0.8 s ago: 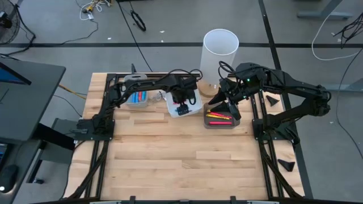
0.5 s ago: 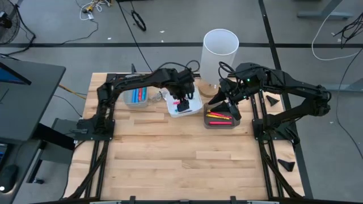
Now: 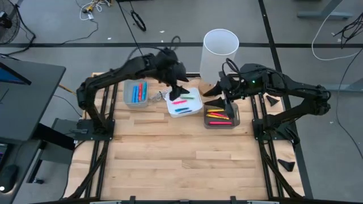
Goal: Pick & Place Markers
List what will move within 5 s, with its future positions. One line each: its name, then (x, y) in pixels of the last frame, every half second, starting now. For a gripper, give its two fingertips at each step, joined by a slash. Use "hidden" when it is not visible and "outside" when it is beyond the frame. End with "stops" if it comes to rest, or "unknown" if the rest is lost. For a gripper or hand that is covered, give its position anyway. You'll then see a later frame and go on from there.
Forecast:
robot's left gripper: (188, 81)/(189, 92) (168, 89)/(170, 99) (155, 93)/(158, 102) (145, 97)/(147, 105) (139, 97)/(141, 105) (134, 94)/(136, 103) (131, 91)/(135, 101) (136, 95)/(140, 103) (138, 97)/(141, 106) (138, 97)/(141, 106) (141, 101)/(144, 109)
robot's right gripper: (204, 103)/(203, 96) (201, 112)/(200, 106) (210, 115)/(208, 110) (220, 115)/(219, 111) (222, 113)/(221, 108) (228, 106)/(227, 102) (232, 100)/(232, 95) (228, 108)/(227, 103) (230, 106)/(230, 101) (228, 105)/(229, 101) (227, 105)/(228, 101)

